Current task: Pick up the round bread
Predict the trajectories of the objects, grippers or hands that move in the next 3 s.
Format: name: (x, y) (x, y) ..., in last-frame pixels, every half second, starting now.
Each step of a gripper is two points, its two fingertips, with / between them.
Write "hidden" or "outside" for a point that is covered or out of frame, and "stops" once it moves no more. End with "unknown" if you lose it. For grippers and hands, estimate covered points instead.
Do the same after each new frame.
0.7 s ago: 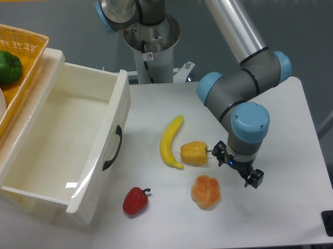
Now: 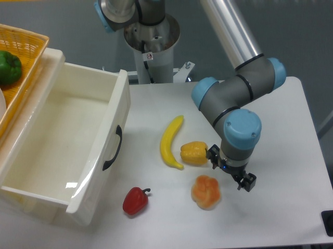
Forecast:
round orange bread roll: (206, 192) (206, 192) (206, 192) (207, 195) (212, 197) (218, 199) (229, 194)
gripper: (238, 187)/(215, 168) (231, 198)/(208, 180) (223, 200)/(201, 183) (221, 195)/(203, 182) (216, 190)/(216, 190) (224, 192)/(224, 192) (236, 185)/(236, 185)

